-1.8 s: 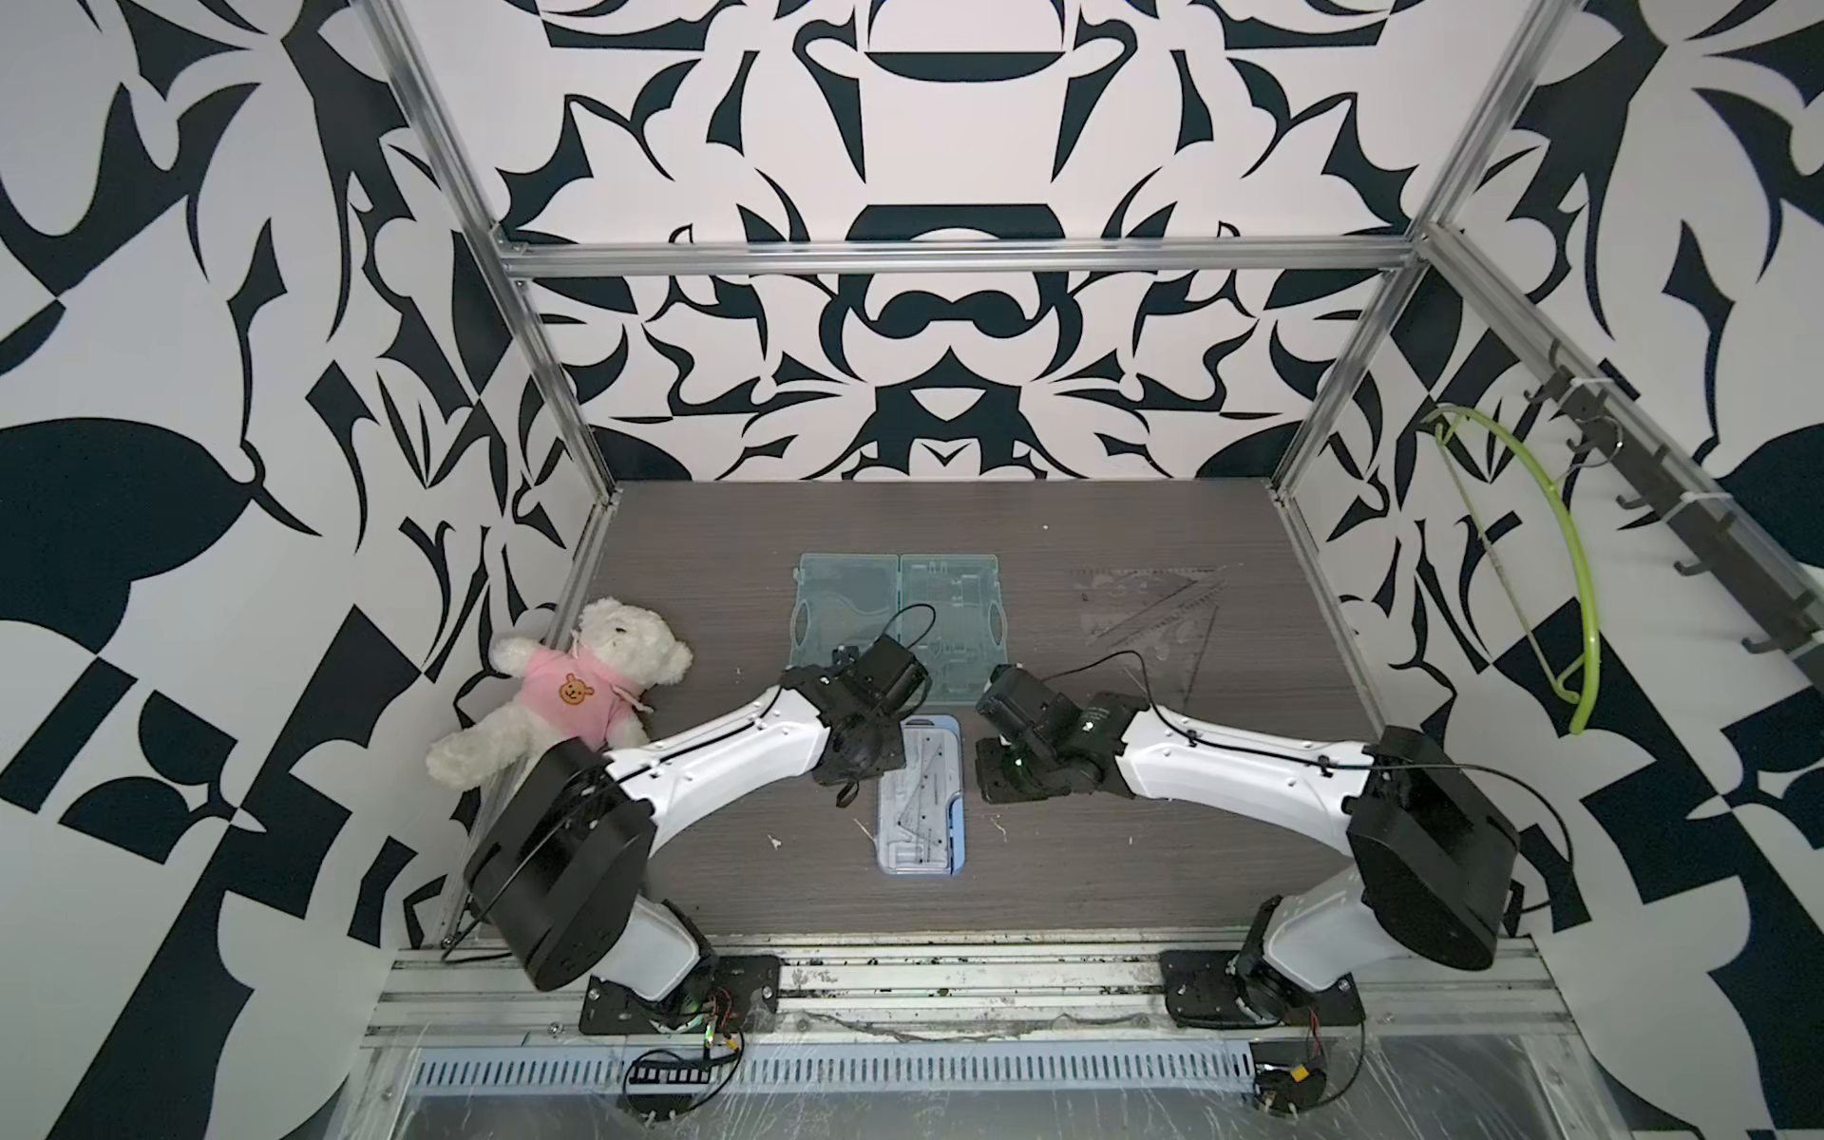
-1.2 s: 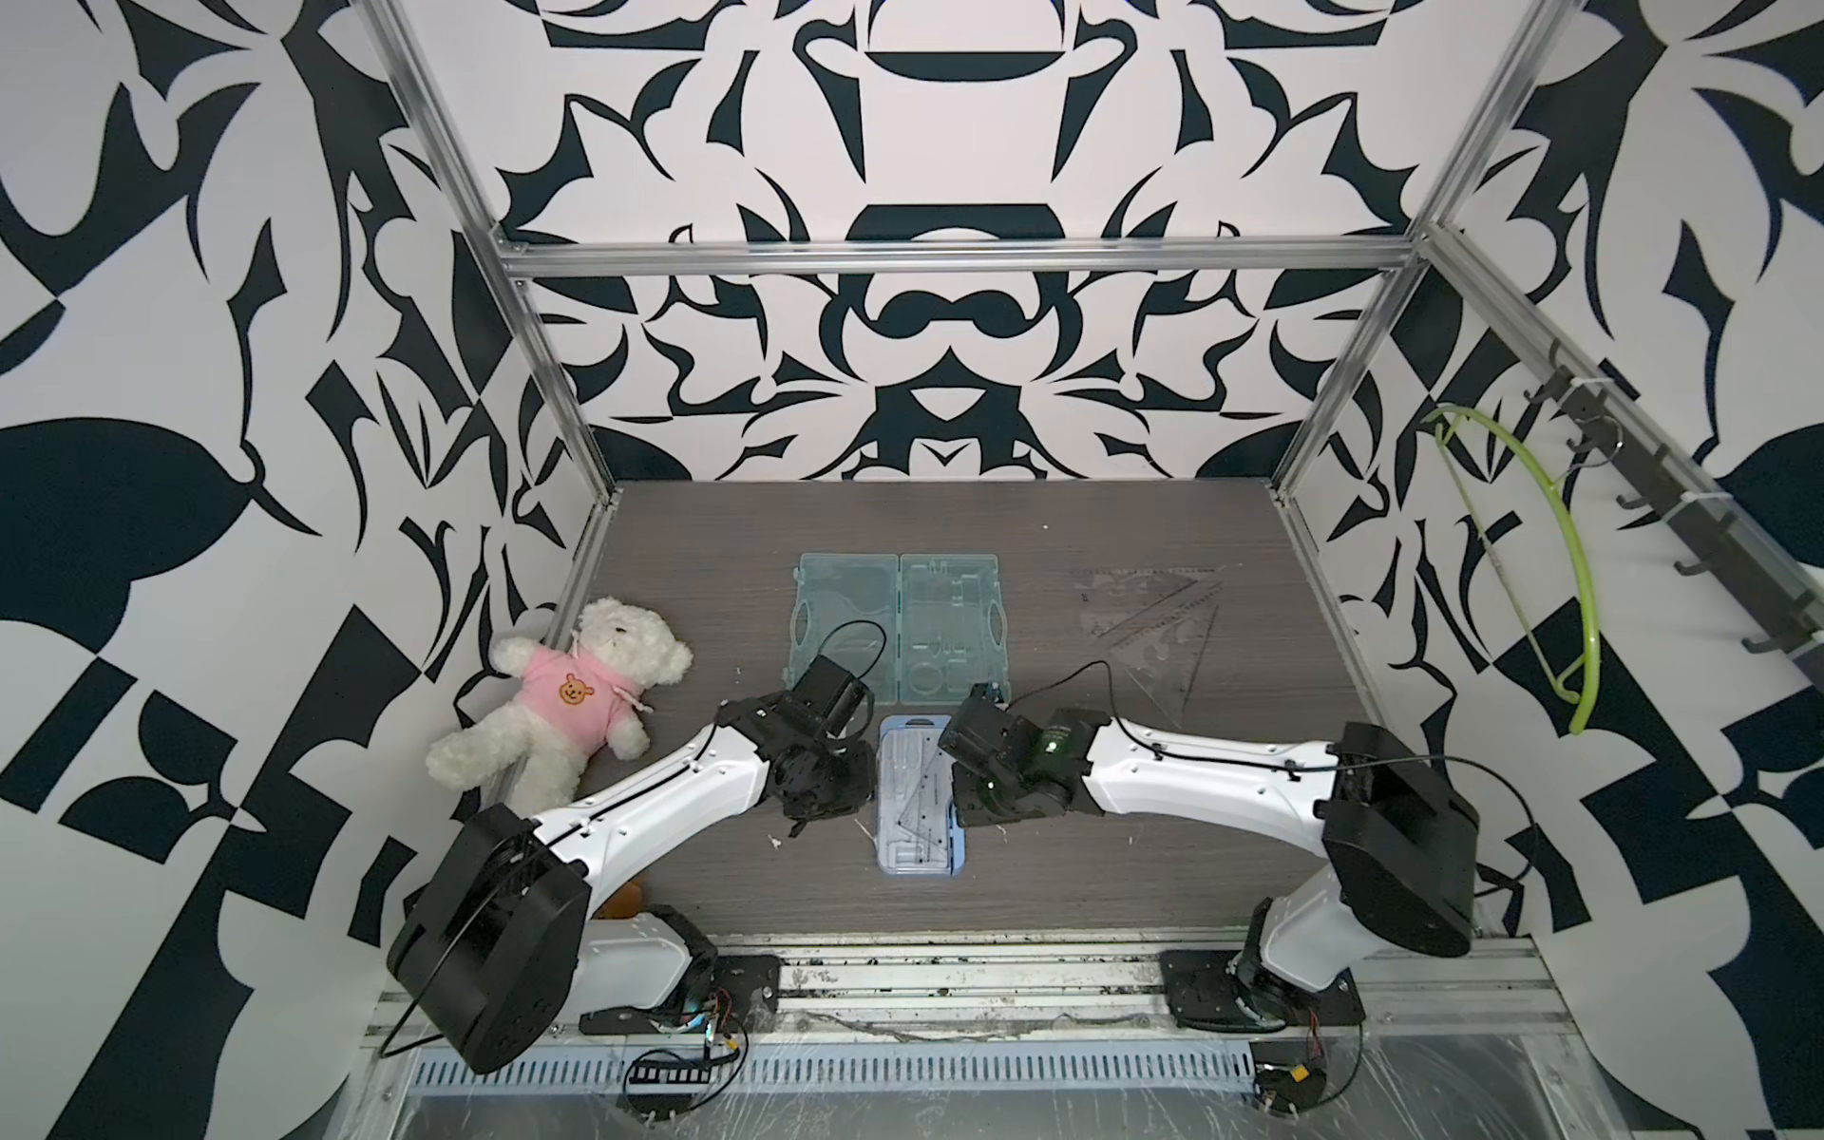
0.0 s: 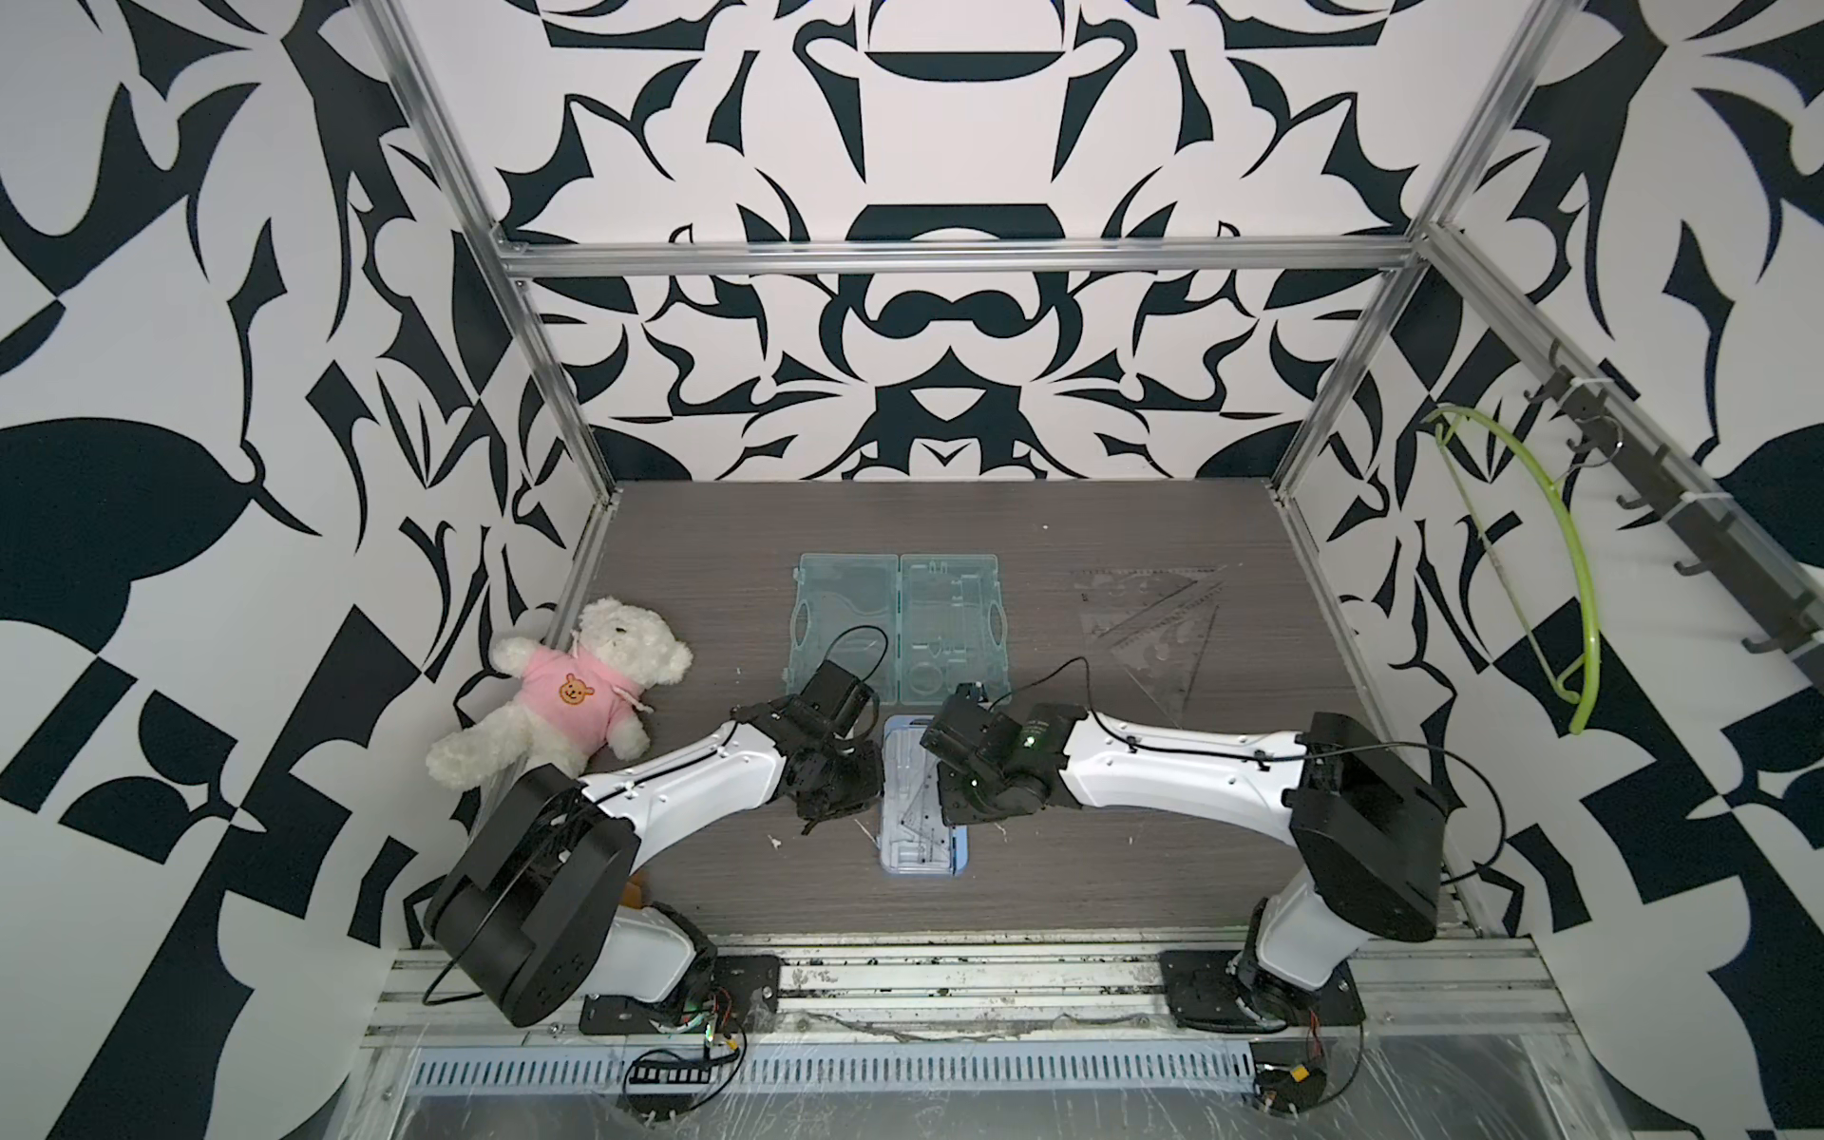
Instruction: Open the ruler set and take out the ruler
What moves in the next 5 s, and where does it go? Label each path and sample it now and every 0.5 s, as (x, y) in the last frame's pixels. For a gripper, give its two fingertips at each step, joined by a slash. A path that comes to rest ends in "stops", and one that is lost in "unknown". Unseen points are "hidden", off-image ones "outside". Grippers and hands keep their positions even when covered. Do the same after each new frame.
robot's left gripper: (874, 801)/(876, 800) (874, 801)/(876, 800) (871, 802)/(874, 801) (843, 785)/(874, 776) (847, 785)/(859, 782) (859, 788)/(864, 787) (865, 787)/(867, 787) (866, 787)/(869, 787) (871, 784)/(873, 784) (871, 783)/(874, 783) (854, 752)/(861, 749)
robot's right gripper: (960, 802)/(962, 802) (964, 815)/(967, 815) (975, 826)/(977, 825) (958, 782)/(989, 779) (956, 763)/(997, 772) (943, 765)/(981, 778) (939, 761)/(967, 772) (938, 758)/(963, 768) (936, 749)/(960, 759) (913, 758)/(937, 765) (905, 753)/(931, 759)

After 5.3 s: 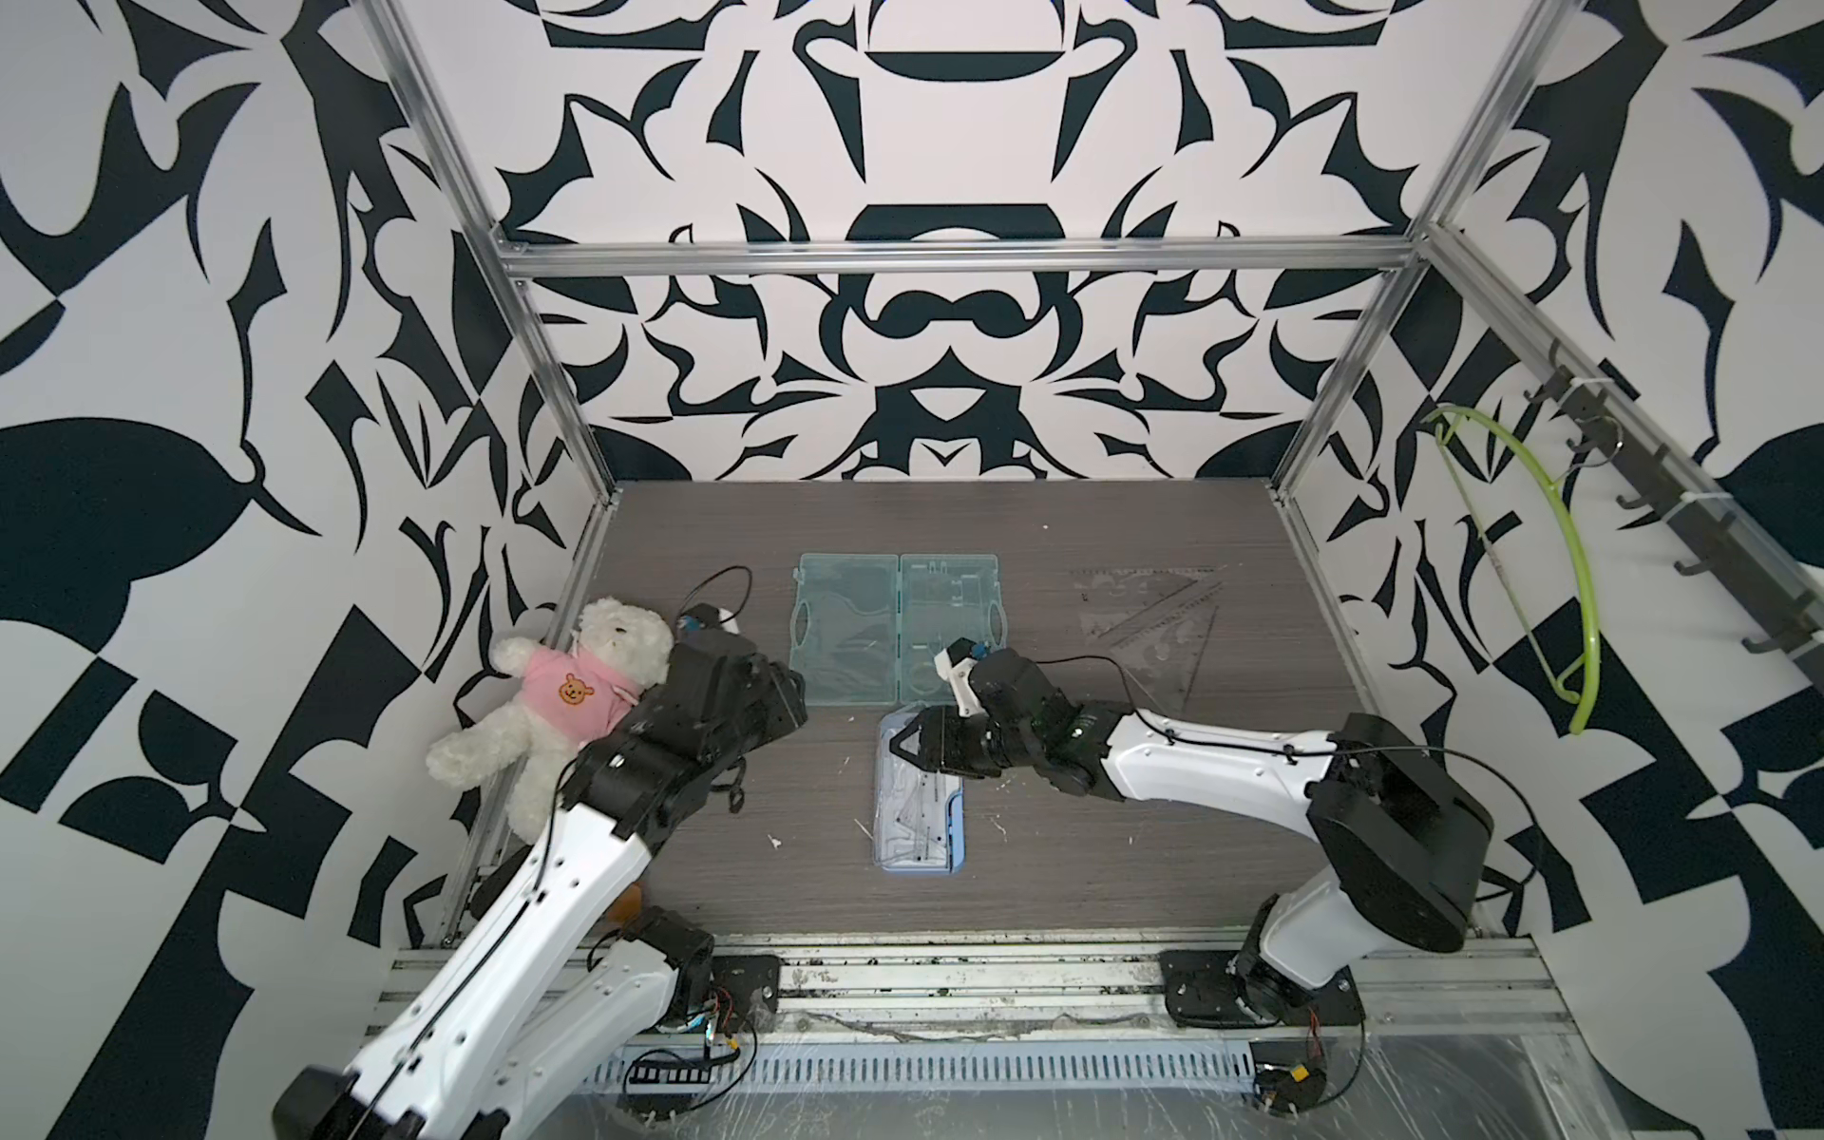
clear straight ruler: (912, 789) (912, 789) (912, 789) (912, 789) (912, 789) (912, 789) (909, 789) (906, 787) (1033, 748) (1112, 732) (1161, 732)
robot's left gripper: (763, 698)/(802, 680) (724, 701)/(791, 675) (738, 708)/(806, 687) (810, 792)/(871, 769) (822, 816)/(877, 786) (823, 812)/(878, 782) (822, 813)/(878, 783) (821, 811)/(877, 781) (832, 761)/(897, 746) (934, 747)/(1005, 772) (979, 750)/(1047, 788)
robot's right gripper: (890, 747)/(917, 752) (838, 750)/(866, 752) (839, 762)/(870, 761) (917, 788)/(952, 783) (910, 811)/(946, 804) (908, 815)/(939, 810) (912, 813)/(931, 811) (911, 797)/(930, 795) (1005, 741)/(1023, 744) (1166, 716)/(1183, 725) (1201, 736)/(1219, 743)

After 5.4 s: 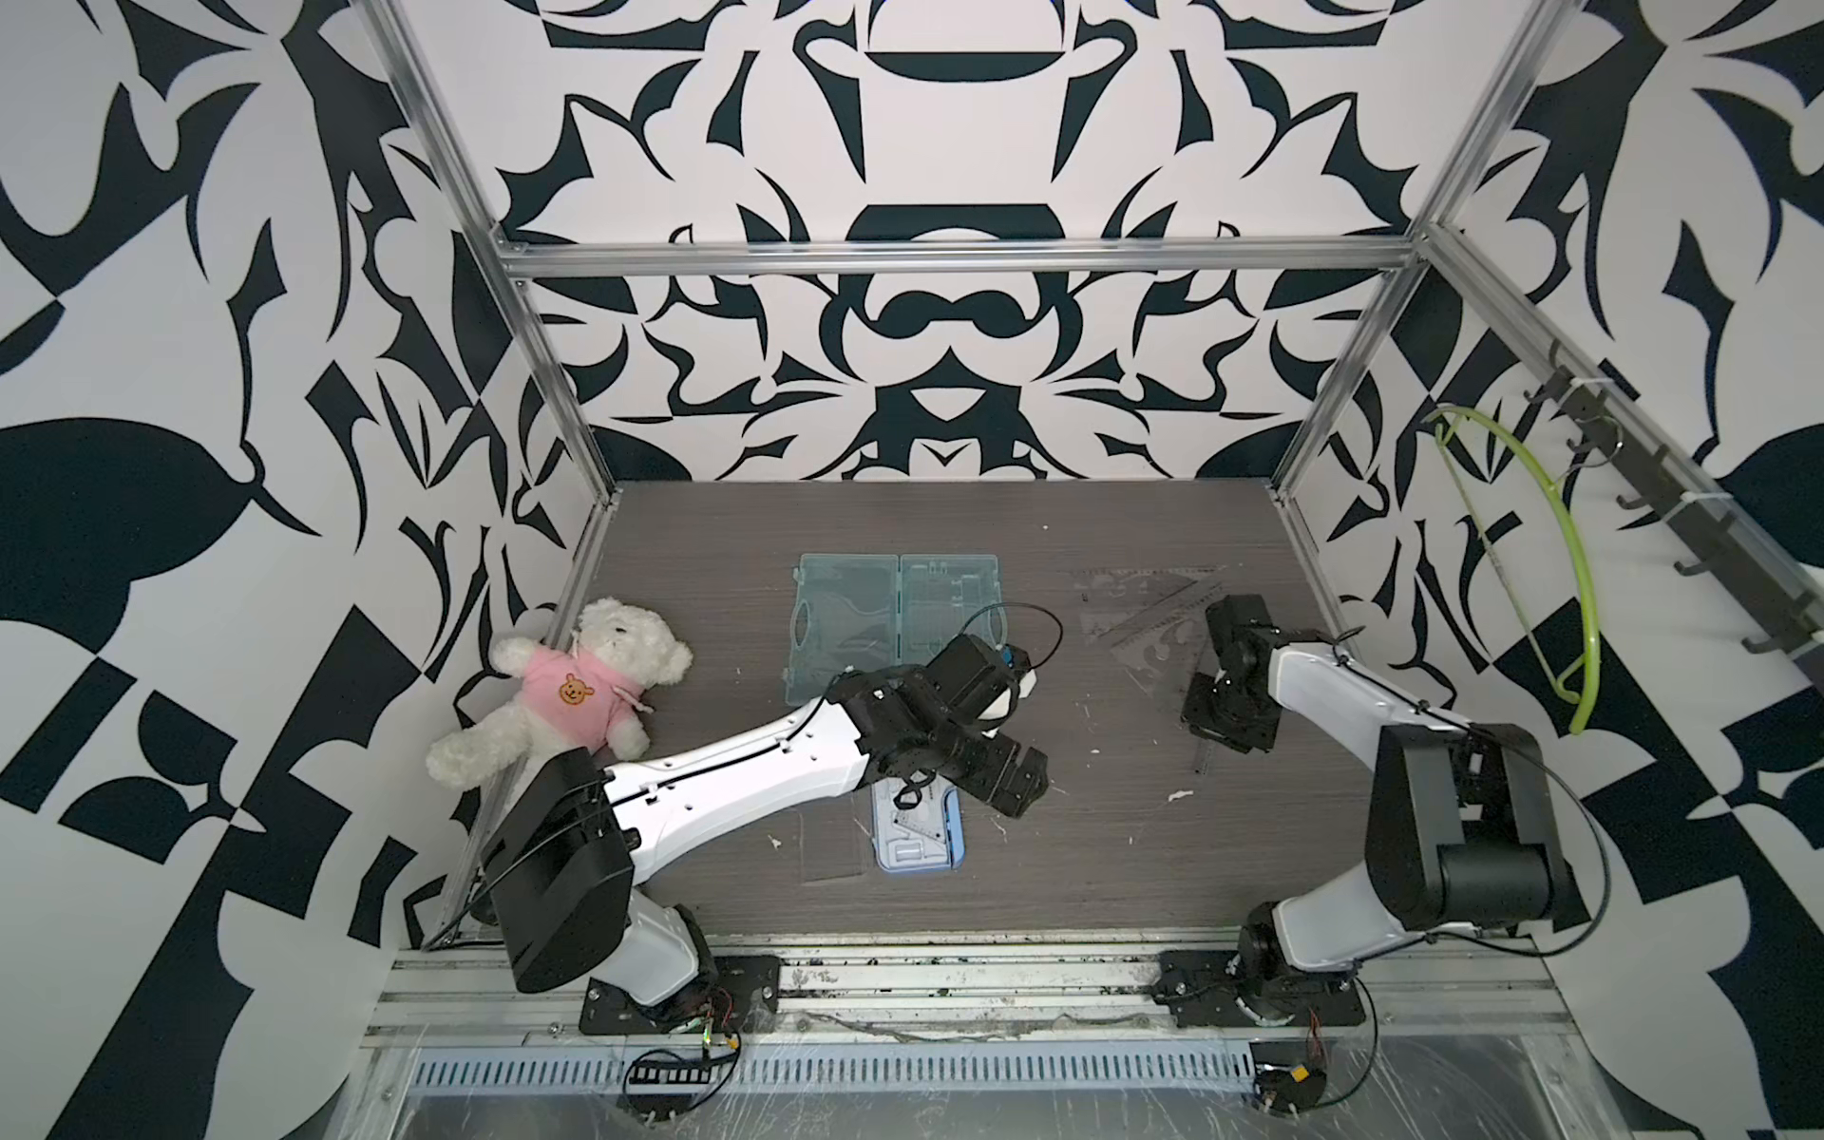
robot's left gripper: (977, 750)/(1044, 789) (954, 738)/(1026, 774) (869, 674)/(950, 694) (795, 740)/(859, 711) (773, 807)/(838, 768) (776, 794)/(840, 756) (749, 793)/(810, 748) stops
robot's right gripper: (1203, 732)/(1221, 739) (1197, 727)/(1219, 735) (1190, 719)/(1221, 732) (1107, 702)/(1140, 708) (1022, 783)/(1055, 775) (906, 818)/(937, 804) (882, 829)/(919, 812) (887, 826)/(923, 812) (889, 818)/(922, 808) stops

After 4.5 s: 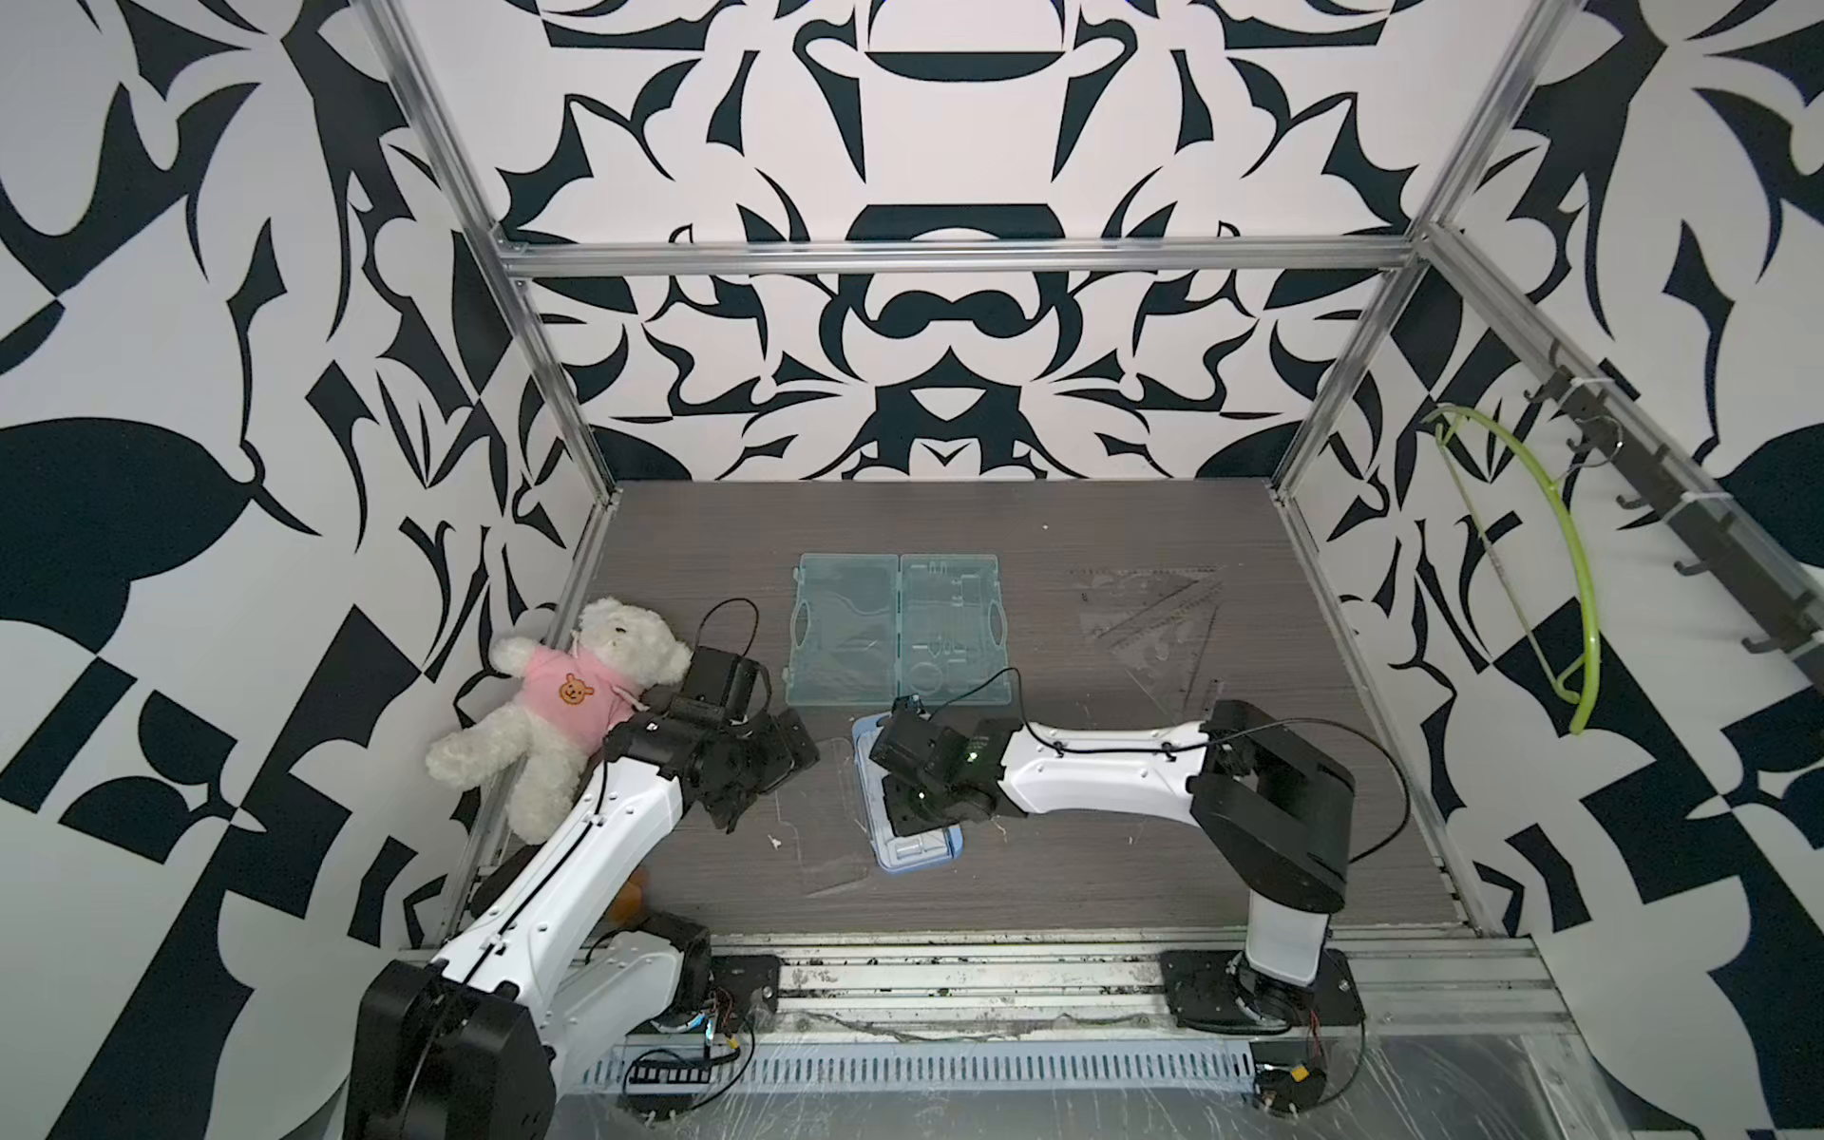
robot's left gripper: (755, 794)/(815, 752) (756, 793)/(816, 751) (758, 791)/(817, 752) (811, 784)/(871, 765) (922, 803)/(982, 779) (888, 787)/(947, 753) (794, 813)/(849, 772) (794, 825)/(848, 784) (810, 816)/(842, 793) (815, 814)/(820, 811) (814, 811)/(817, 809)
robot's right gripper: (895, 813)/(912, 809) (902, 812)/(918, 808) (909, 805)/(933, 800) (939, 759)/(974, 753) (1075, 745)/(1112, 751) (1024, 781)/(1063, 776) (943, 787)/(984, 757) (945, 808)/(984, 778) (938, 803)/(977, 777) stops

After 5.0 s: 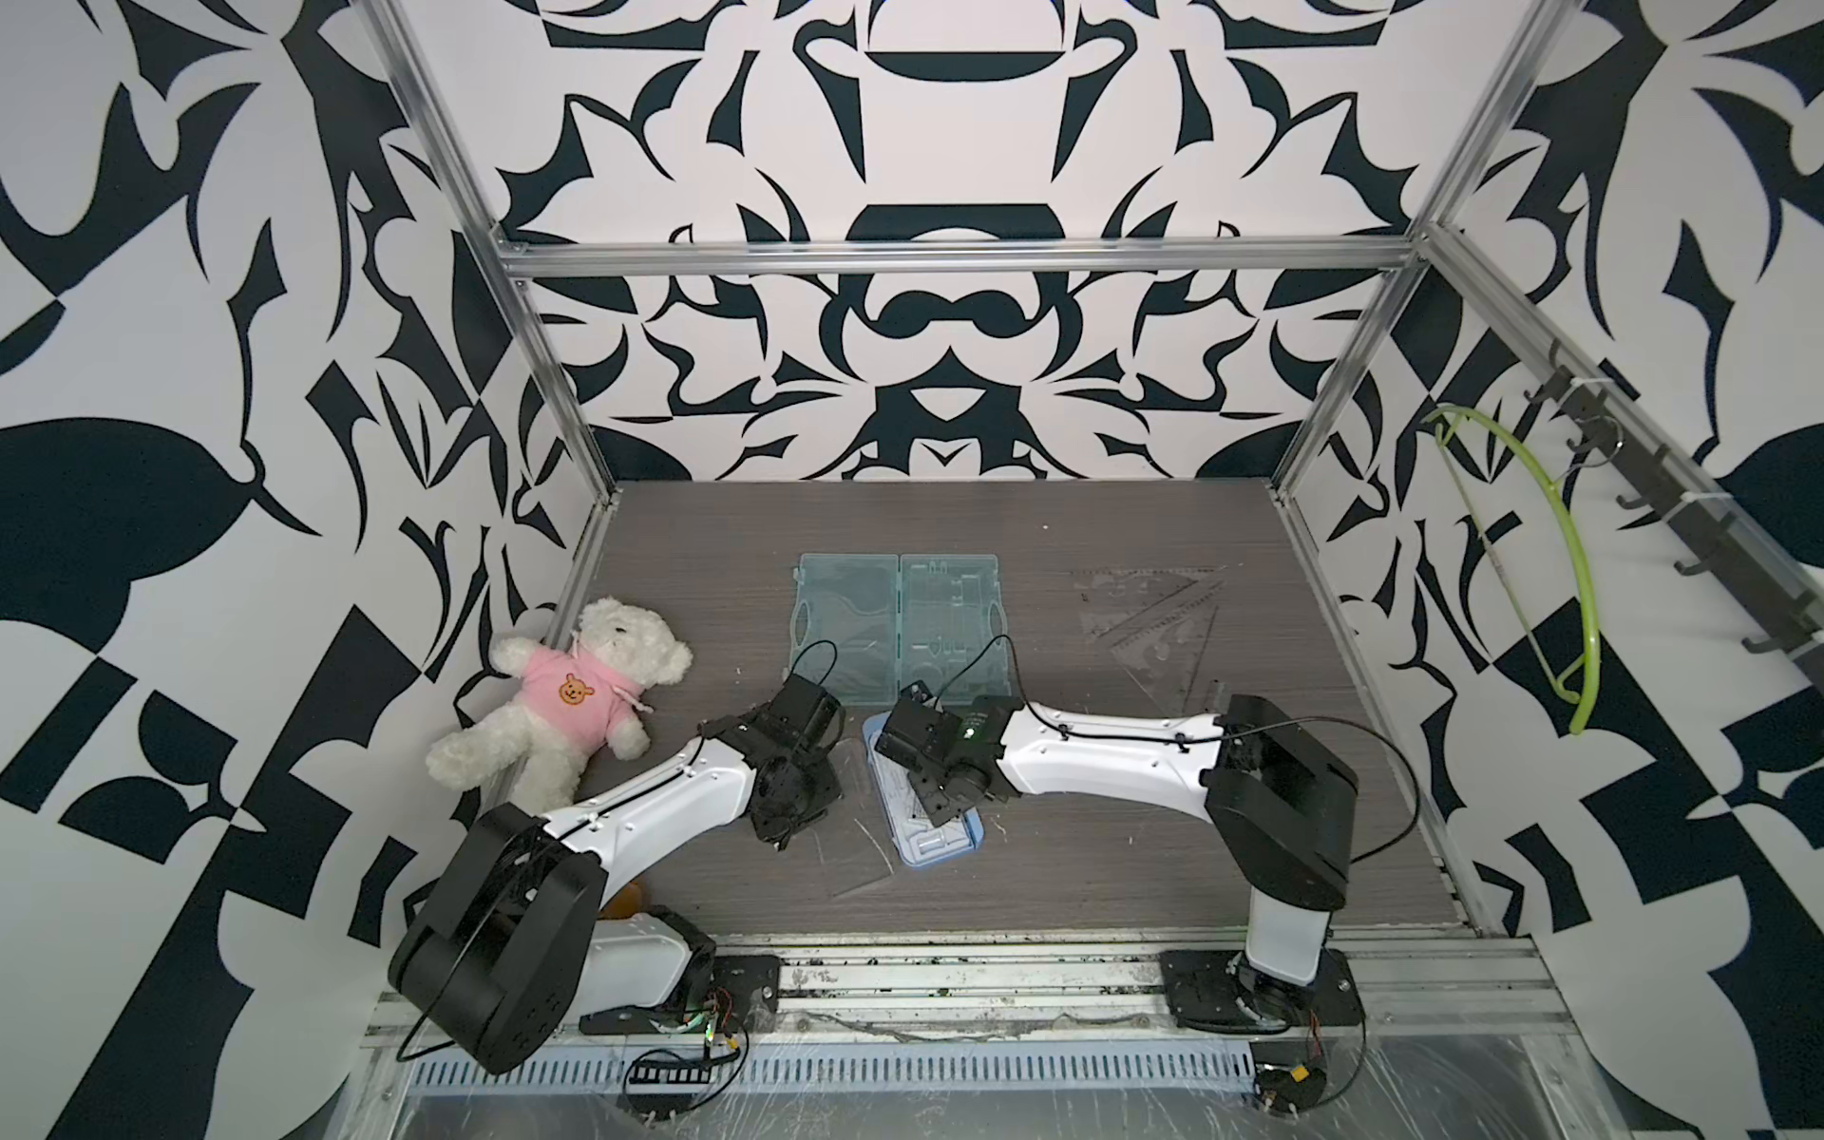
robot's right gripper: (933, 796)/(973, 772) (937, 796)/(975, 773) (943, 784)/(976, 766) (956, 766)/(989, 749) (955, 768)/(989, 755) (928, 774)/(960, 764) (916, 780)/(948, 774) (905, 787)/(941, 782) (905, 793)/(942, 788) (900, 792)/(937, 788) (906, 788)/(925, 785)

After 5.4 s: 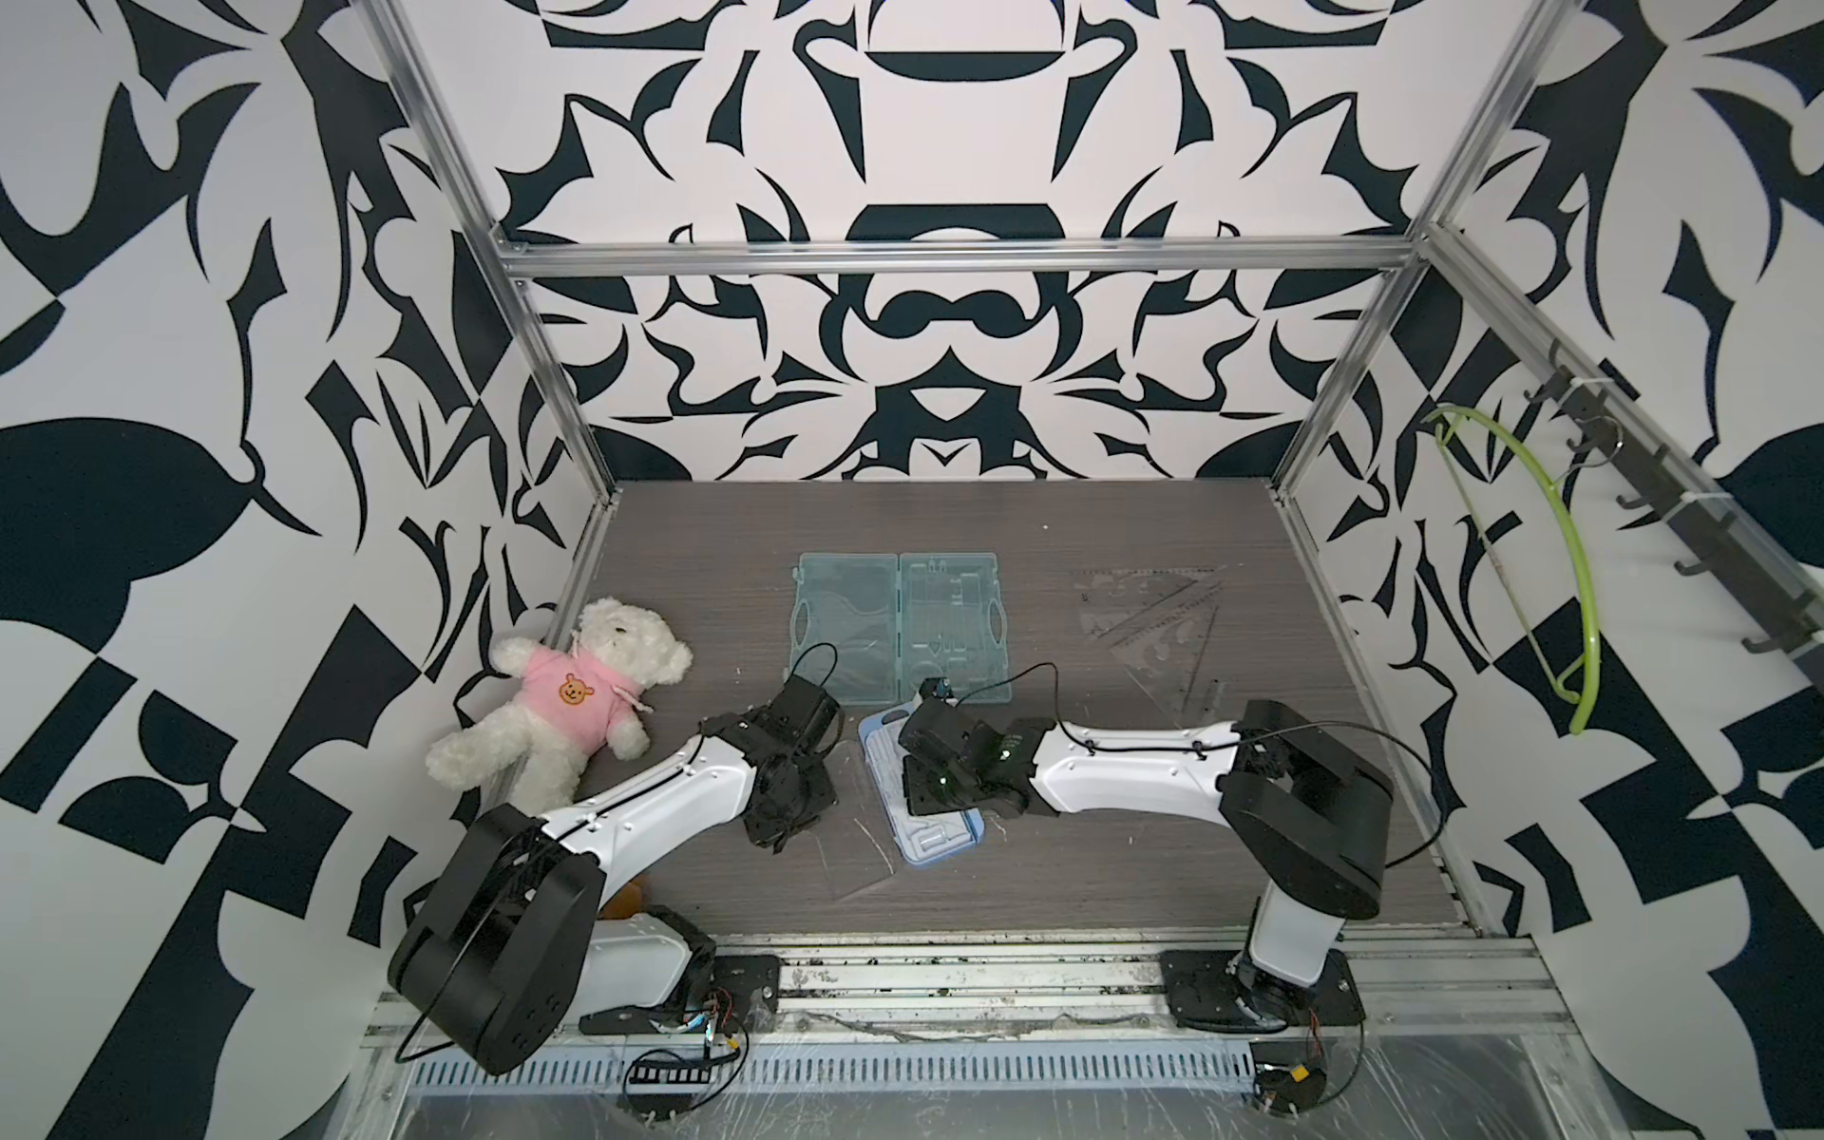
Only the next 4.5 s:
clear triangle ruler: (926, 781) (926, 778) (1007, 759) (1089, 753) (1112, 750) stops
robot's left gripper: (805, 817)/(808, 816) (804, 817)/(807, 815) (837, 757)/(843, 756) (928, 731)/(935, 733) (918, 739)/(934, 742) (832, 688)/(893, 685) (657, 670)/(737, 639) (663, 666)/(737, 650) (689, 654)/(758, 648) (691, 643)/(760, 638)
robot's right gripper: (909, 785)/(925, 783) (919, 770)/(933, 768) (1015, 736)/(1029, 738) (1097, 741)/(1112, 745) (1108, 745)/(1130, 749) (1045, 742)/(1084, 738) (1100, 670)/(1149, 661) (1184, 676)/(1236, 677) (1155, 673)/(1199, 670) (1143, 659)/(1212, 657)

